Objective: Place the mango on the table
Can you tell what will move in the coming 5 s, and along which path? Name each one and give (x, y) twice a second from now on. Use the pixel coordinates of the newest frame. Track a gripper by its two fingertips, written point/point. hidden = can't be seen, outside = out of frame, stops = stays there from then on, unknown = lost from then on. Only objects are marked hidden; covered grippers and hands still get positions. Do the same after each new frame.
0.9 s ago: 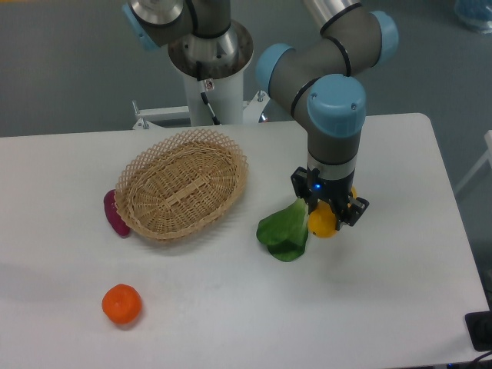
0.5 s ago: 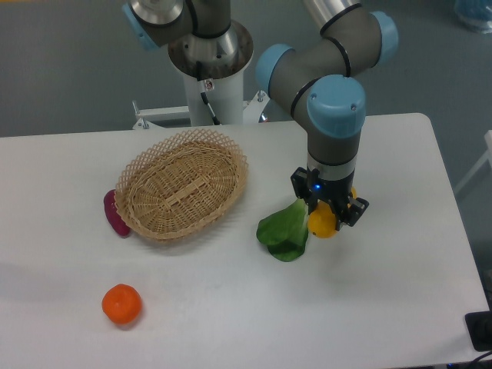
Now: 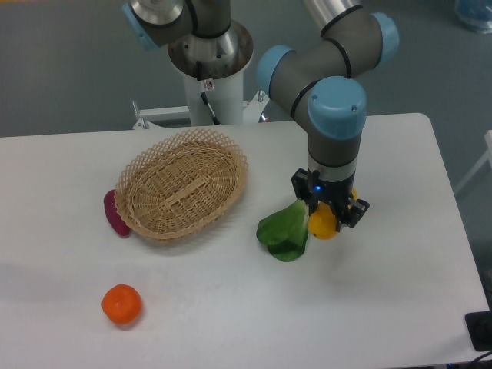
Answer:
yellow mango: (332, 213) (331, 217) (333, 232) (330, 243) (326, 254) (317, 263) (304, 273) (294, 279) (290, 282) stops
gripper: (331, 227)/(309, 215) (329, 230)/(307, 218) (331, 245)/(309, 233) (335, 259)/(312, 247) (327, 266)/(305, 255) (318, 271)/(295, 261) (307, 286)/(284, 276) (296, 289)/(273, 280) (300, 295)/(263, 281) (313, 294)/(272, 280) (344, 264)/(302, 248)

